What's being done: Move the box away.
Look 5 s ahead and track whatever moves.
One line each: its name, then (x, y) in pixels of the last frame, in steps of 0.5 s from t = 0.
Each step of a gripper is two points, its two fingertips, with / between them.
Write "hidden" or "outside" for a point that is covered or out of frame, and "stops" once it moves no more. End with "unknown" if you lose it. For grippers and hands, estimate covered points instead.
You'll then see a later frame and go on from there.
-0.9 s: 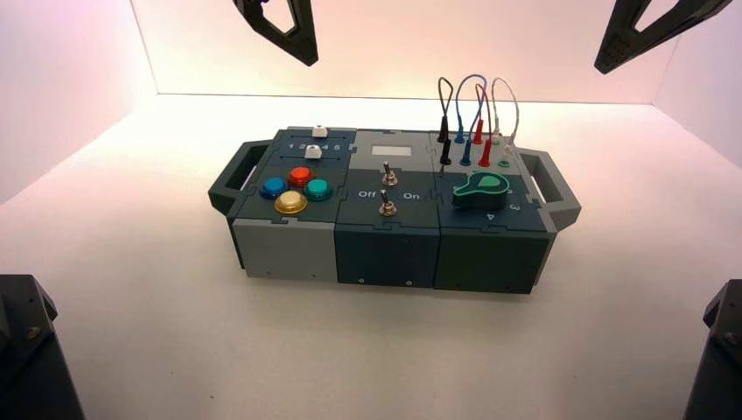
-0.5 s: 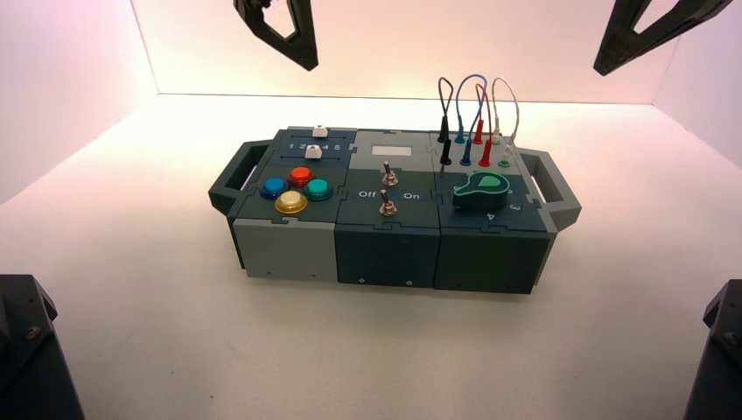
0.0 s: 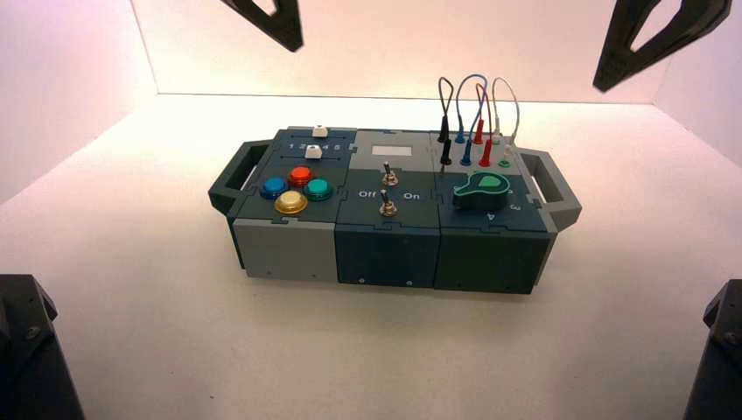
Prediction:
control box with handles: (392, 207) (392, 207) (392, 207) (392, 207) (392, 206) (392, 206) (393, 205) (399, 182) (398, 164) (399, 149) (400, 144)
robot's left gripper: (286, 43)/(286, 43) (225, 107)/(225, 107) (233, 144)/(233, 144) (256, 167)/(256, 167) (242, 165)/(242, 165) (247, 162)/(247, 162) (258, 153)/(258, 153) (272, 144)/(273, 144) (283, 127)/(283, 127) (295, 110)/(295, 110) (294, 106)/(294, 106)
robot's right gripper: (618, 80)/(618, 80) (586, 134)/(586, 134) (542, 151)/(542, 151) (530, 163)/(531, 163) (540, 163)/(541, 163) (540, 162)/(540, 162) (536, 163)/(537, 163) (522, 147)/(522, 147) (510, 135)/(510, 135) (505, 119)/(506, 119) (509, 113)/(509, 113)

